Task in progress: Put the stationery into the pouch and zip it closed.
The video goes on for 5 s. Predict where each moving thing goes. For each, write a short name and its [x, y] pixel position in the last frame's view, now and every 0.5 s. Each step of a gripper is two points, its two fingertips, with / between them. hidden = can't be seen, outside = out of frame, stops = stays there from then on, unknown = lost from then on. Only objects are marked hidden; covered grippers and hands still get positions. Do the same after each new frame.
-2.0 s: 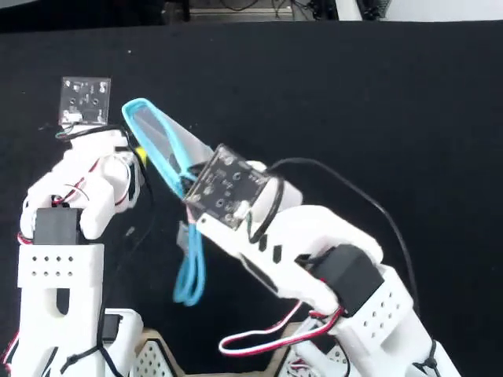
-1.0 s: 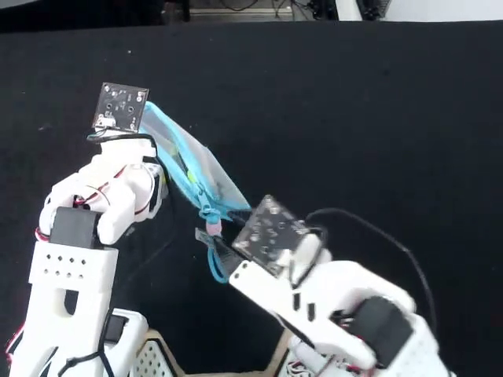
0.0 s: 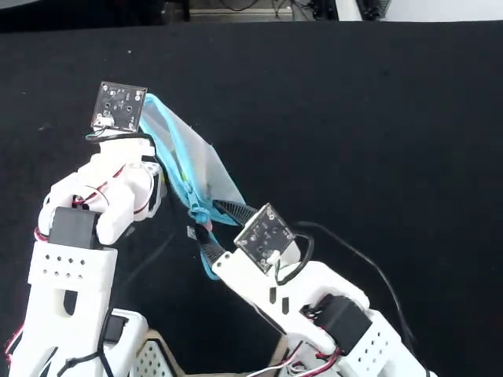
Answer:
translucent zipper pouch with blue trim: [190, 159] [193, 157] [194, 156] [195, 149] [195, 146] [193, 153] [193, 156] stops
left gripper: [161, 163]/[166, 167] [166, 163]/[170, 168] [171, 162]/[176, 167] [173, 160]/[178, 165] [175, 159]/[180, 163] [172, 161]/[177, 166] [170, 163]/[174, 167] [170, 163]/[175, 167] [170, 163]/[175, 168] [170, 164]/[175, 168] [169, 166]/[176, 173]
right gripper: [195, 224]/[213, 201] [193, 240]/[211, 215] [194, 237]/[207, 213] [204, 228]/[222, 202] [207, 227]/[233, 195] [206, 224]/[233, 194] [198, 223]/[223, 196] [190, 223]/[214, 197] [197, 217]/[217, 195] [205, 212]/[220, 193] [208, 202]/[220, 188]

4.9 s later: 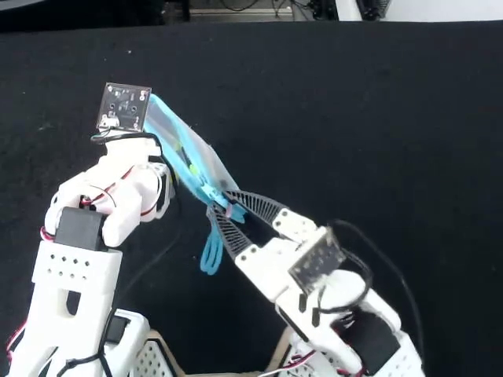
translucent zipper pouch with blue trim: [191, 158] [190, 158] [183, 151] [188, 140] [186, 138] [195, 136] [201, 136] [199, 137] [197, 137] [195, 141] [197, 147]
left gripper: [171, 164]/[175, 169] [159, 169]/[178, 184] [143, 167]/[177, 181] [148, 170]/[187, 177] [151, 167]/[194, 177] [134, 167]/[181, 172] [126, 174]/[174, 179] [142, 175]/[181, 181] [163, 167]/[185, 171] [174, 168]/[185, 171] [175, 177]/[184, 183]
right gripper: [211, 207]/[222, 192] [200, 184]/[209, 174] [194, 169]/[200, 161] [206, 153]/[213, 144] [206, 153]/[213, 144] [207, 152]/[213, 143] [207, 151]/[213, 142] [206, 150]/[213, 141] [206, 150]/[212, 141] [208, 142]/[214, 133] [216, 124]/[223, 115]

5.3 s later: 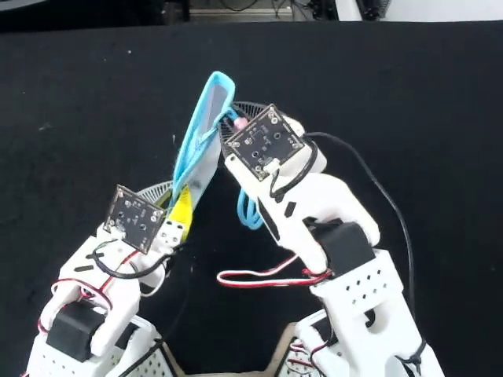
translucent zipper pouch with blue trim: [200, 148] [200, 147] [200, 146] [204, 147] [202, 148] [201, 147] [201, 147] [201, 146] [168, 138] [126, 128] [139, 145]
left gripper: [179, 181]/[187, 185] [180, 180]/[188, 185] [181, 180]/[189, 184] [180, 183]/[188, 187] [180, 185]/[188, 189] [180, 184]/[188, 189] [180, 184]/[188, 188] [180, 184]/[188, 188] [151, 171]/[159, 175] [115, 154]/[123, 157] [133, 141]/[145, 145]
right gripper: [223, 115]/[231, 105] [233, 90]/[240, 83] [242, 65]/[250, 61] [251, 80]/[259, 74] [229, 116]/[247, 101] [209, 188]/[228, 160] [196, 191]/[219, 163] [183, 195]/[199, 172] [230, 184]/[242, 169] [292, 168]/[302, 163] [307, 173]/[315, 171]

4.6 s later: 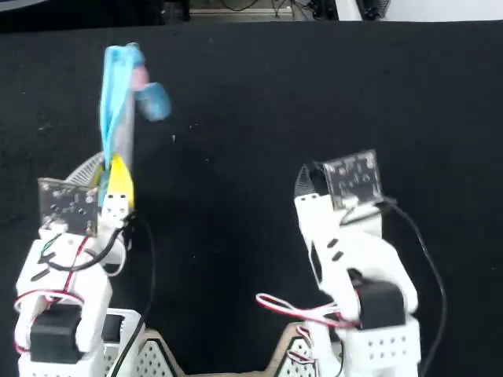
translucent zipper pouch with blue trim: [117, 126] [144, 149] [171, 173] [193, 192] stops
left gripper: [108, 151]/[116, 154] [139, 139]/[153, 143] [171, 127]/[189, 132] [182, 131]/[201, 136] [108, 199]/[120, 202] [98, 236]/[106, 239] [111, 252]/[117, 254] [122, 257]/[128, 259] stops
right gripper: [304, 165]/[314, 162] [308, 175]/[316, 173] [311, 186]/[318, 184] [313, 197]/[319, 195] [310, 209]/[316, 207] [305, 230]/[310, 226] [311, 235]/[317, 232] [317, 239]/[324, 238] [316, 244]/[323, 243] [315, 254]/[321, 252] [315, 254]/[321, 252]

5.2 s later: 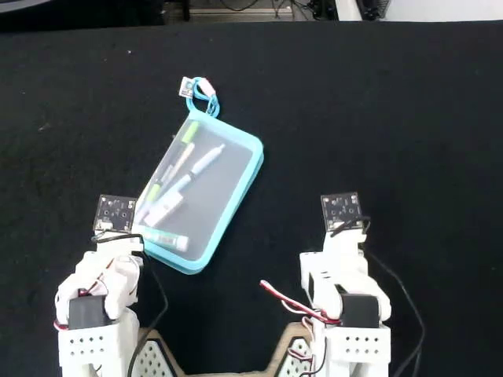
left gripper: [124, 259]/[130, 262] [132, 260]/[137, 263] [137, 262]/[143, 265] stops

